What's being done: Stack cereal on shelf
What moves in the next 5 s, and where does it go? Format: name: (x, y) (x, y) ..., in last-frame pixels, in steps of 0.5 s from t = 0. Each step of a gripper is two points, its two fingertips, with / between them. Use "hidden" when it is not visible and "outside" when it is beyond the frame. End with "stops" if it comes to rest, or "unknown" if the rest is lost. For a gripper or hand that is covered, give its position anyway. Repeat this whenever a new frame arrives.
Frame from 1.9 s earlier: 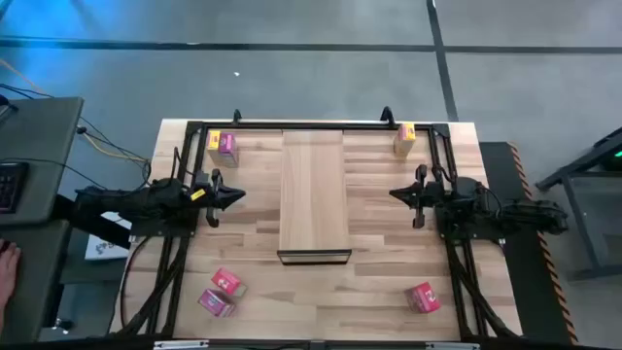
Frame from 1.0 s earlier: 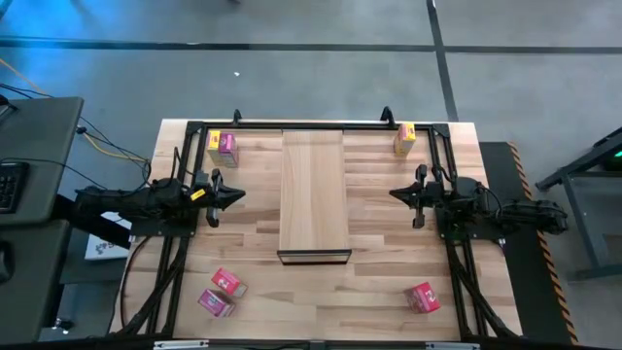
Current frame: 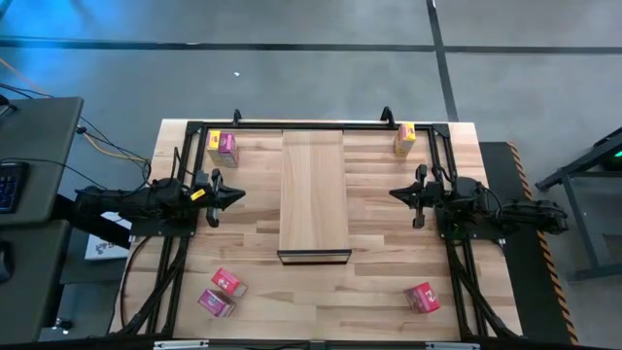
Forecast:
robot's left gripper: (245, 194)/(245, 194) (245, 194)/(245, 194) (244, 193)/(244, 193) (230, 166)/(230, 166) (232, 134)/(239, 136) (228, 134)/(243, 134) (222, 135)/(238, 136) (224, 138)/(239, 139) (227, 140)/(242, 141) (224, 144)/(239, 145) (230, 142)/(244, 146)

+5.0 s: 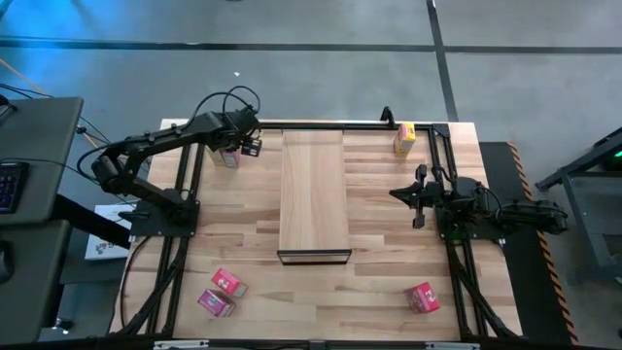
robot's left gripper: (230, 142)/(244, 146) (231, 140)/(245, 145) (238, 138)/(252, 143) (232, 134)/(246, 138) (221, 130)/(237, 130) (219, 141)/(234, 139) (217, 137)/(232, 136) stops

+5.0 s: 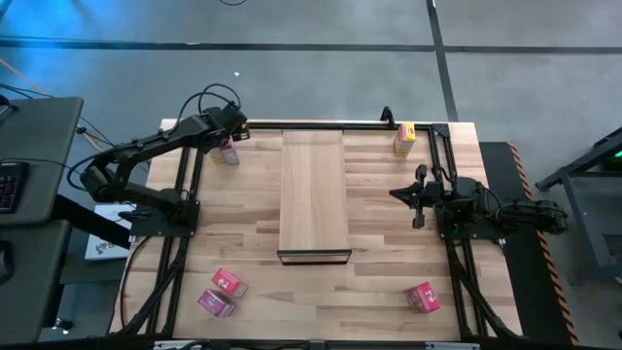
purple cereal box: (227, 147) (226, 148) (229, 149) (232, 150) (237, 152) (241, 154) stops
robot's left gripper: (217, 135)/(232, 132) (216, 137)/(231, 135) (219, 138)/(233, 136) (224, 140)/(236, 138) (231, 141)/(244, 140) (233, 143)/(246, 141) (232, 140)/(245, 138) (235, 143)/(248, 142) (230, 141)/(248, 139) (230, 144)/(248, 141) (231, 152)/(248, 148)

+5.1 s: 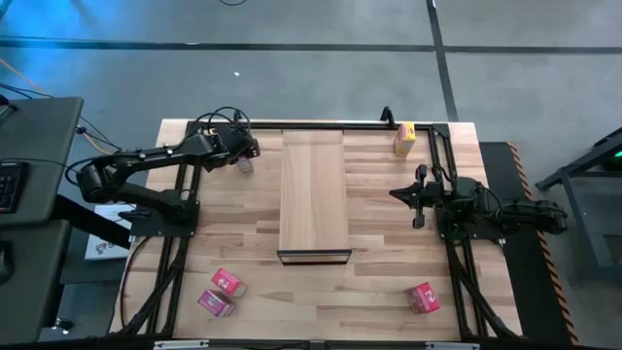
purple cereal box: (242, 156) (242, 156) (243, 150) (247, 136) (269, 124) (286, 134) (294, 144) stops
robot's left gripper: (231, 153)/(248, 148) (234, 150)/(250, 146) (236, 150)/(249, 146) (238, 135)/(246, 133) (256, 112)/(262, 112) (283, 128)/(291, 130) (289, 137)/(297, 139) (289, 135)/(299, 137) (293, 130)/(307, 134) (284, 112)/(297, 118) (268, 130)/(268, 130)

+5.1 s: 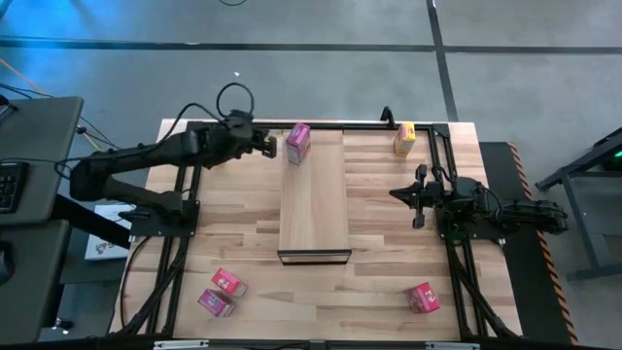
robot's left gripper: (270, 132)/(270, 132) (288, 148)/(288, 148) (293, 159)/(293, 159) (270, 136)/(270, 136) (268, 137)/(268, 137) (268, 140)/(268, 140) (265, 141)/(265, 141) (254, 139)/(254, 139) (257, 142)/(258, 149) (250, 137)/(252, 152) (250, 157)/(245, 171)
robot's right gripper: (389, 193)/(389, 193) (389, 193)/(389, 193) (389, 193)/(389, 193) (389, 193)/(389, 193) (389, 193)/(389, 193) (391, 190)/(391, 190) (416, 153)/(416, 153) (401, 145)/(401, 145) (397, 131)/(399, 129) (398, 126)/(410, 124) (397, 127)/(409, 127)

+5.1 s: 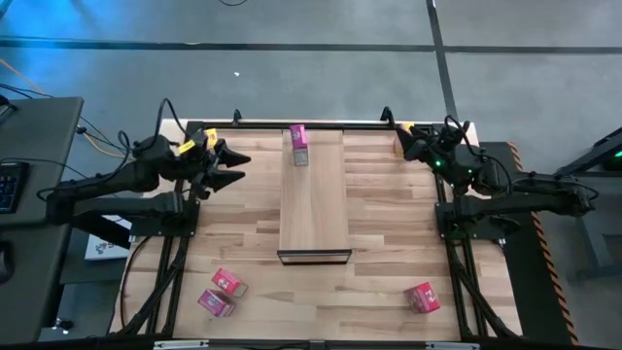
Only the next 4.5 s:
robot's left gripper: (251, 160)/(244, 174) (267, 180)/(263, 196) (256, 238)/(248, 262) (229, 295)/(215, 317) (217, 295)/(203, 315) (217, 294)/(204, 313) (217, 294)/(205, 312) (221, 293)/(210, 311) (214, 300)/(207, 310) (201, 302)/(197, 309)
robot's right gripper: (397, 128)/(408, 128) (391, 135)/(402, 132) (387, 142)/(398, 138) (387, 146)/(399, 141) (386, 147)/(399, 142) stops

